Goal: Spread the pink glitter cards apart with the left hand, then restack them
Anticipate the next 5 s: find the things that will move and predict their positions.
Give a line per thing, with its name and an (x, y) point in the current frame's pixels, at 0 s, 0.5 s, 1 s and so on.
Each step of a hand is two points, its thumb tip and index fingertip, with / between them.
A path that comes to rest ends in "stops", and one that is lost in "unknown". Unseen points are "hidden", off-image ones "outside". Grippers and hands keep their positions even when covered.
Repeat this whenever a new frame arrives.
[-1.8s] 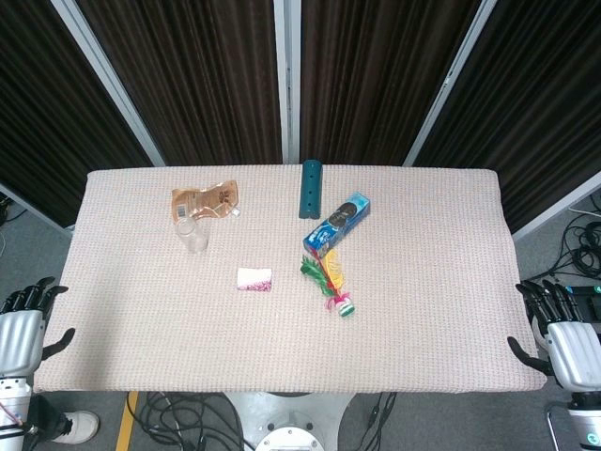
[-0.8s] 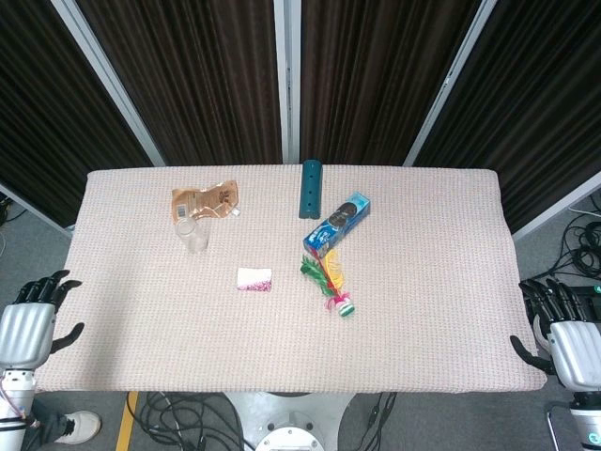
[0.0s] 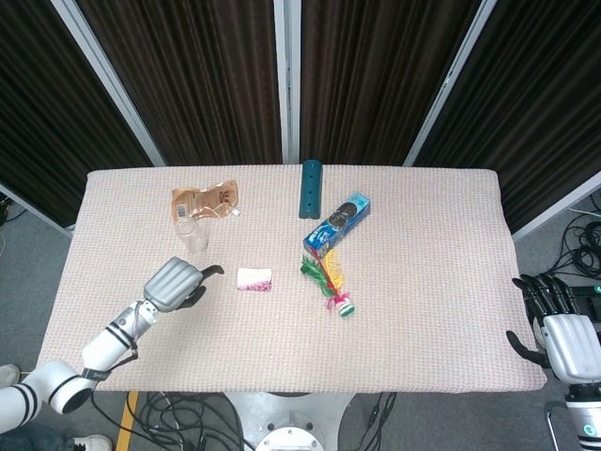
pink glitter card: (254, 279) (254, 279) (254, 279) (250, 291) (246, 301) (244, 308) stops
pink glitter card: hidden hidden hidden hidden (253, 286) (253, 286) (253, 286) (242, 286) (225, 286) (214, 284) (210, 284)
left robot hand: (204, 288)/(223, 272) (231, 293)/(251, 275) (235, 288)/(252, 275) (230, 300)/(247, 286) (226, 311)/(244, 296) (228, 316)/(246, 300) (241, 301)/(261, 280) (234, 302)/(253, 282) (220, 303)/(237, 283) (211, 297)/(228, 274) (227, 301)/(249, 267)
right robot hand: (508, 332)/(513, 280) (510, 330)/(516, 278) (515, 330)/(520, 277) (516, 331)/(521, 279) (517, 332)/(523, 280) (520, 334)/(528, 281) stops

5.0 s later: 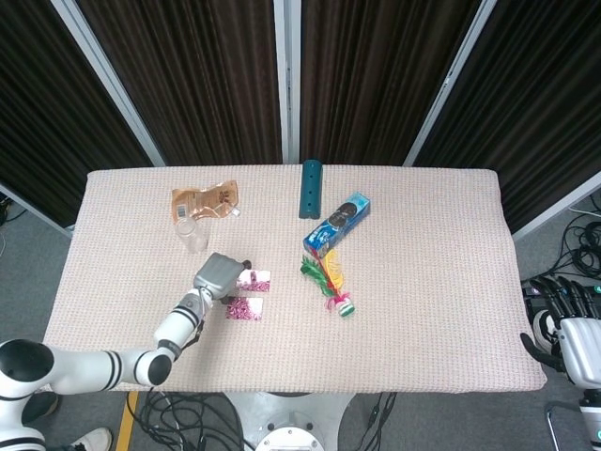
pink glitter card: (253, 280) (253, 280) (253, 280) (253, 280) (251, 279) (246, 285) (242, 297) (240, 307) stops
left robot hand: (227, 301)/(249, 267) (238, 296)/(254, 265) (244, 294)/(257, 265) (244, 293)/(258, 266) (242, 292)/(255, 265) (234, 299)/(248, 271) (229, 311)/(243, 283) (229, 321)/(241, 294) (232, 321)/(244, 295) (233, 323)/(245, 294) (226, 313)/(237, 281)

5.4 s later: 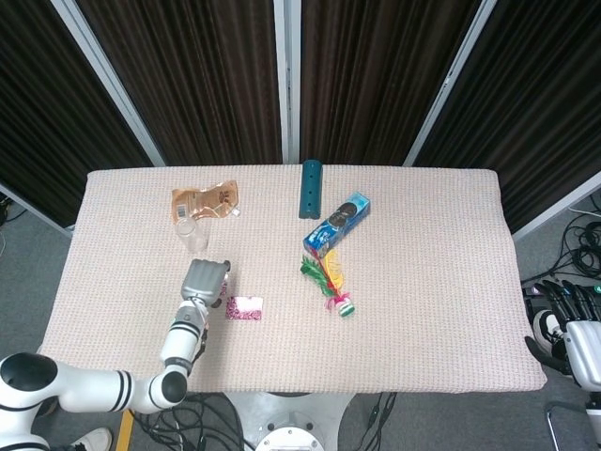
pink glitter card: (210, 284) (210, 284) (210, 284) (215, 286) (229, 293) (241, 303) (244, 307) stops
left robot hand: (219, 303)/(228, 268) (204, 302)/(212, 270) (205, 299)/(213, 270) (208, 299)/(216, 273) (219, 307)/(228, 280) (231, 317)/(241, 289) (235, 321)/(246, 293) (237, 321)/(247, 294) (238, 322)/(249, 294) (232, 311)/(241, 279) (199, 287)/(203, 249)

